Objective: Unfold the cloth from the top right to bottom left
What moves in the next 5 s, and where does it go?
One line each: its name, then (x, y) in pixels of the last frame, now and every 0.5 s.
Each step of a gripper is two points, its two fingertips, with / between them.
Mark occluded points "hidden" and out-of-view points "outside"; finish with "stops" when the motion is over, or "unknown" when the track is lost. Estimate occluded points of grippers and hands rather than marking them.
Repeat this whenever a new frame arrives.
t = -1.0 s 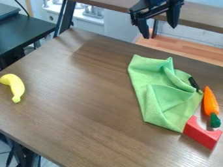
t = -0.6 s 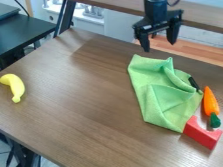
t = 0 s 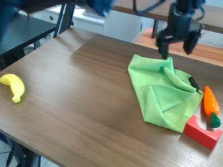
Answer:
green cloth: (164, 92) (164, 92) (164, 92) (164, 92) (164, 93) (163, 93) (162, 93) (148, 89) (137, 88) (130, 91) (123, 93)
black robot gripper: (165, 59)/(188, 54) (169, 73)/(192, 71) (169, 77)/(192, 76) (169, 83)/(190, 82) (172, 82)/(184, 79) (160, 69)/(168, 65) (126, 72)/(134, 70) (101, 72)/(109, 72) (82, 73)/(92, 74) (73, 73)/(88, 76) (64, 74)/(84, 78)

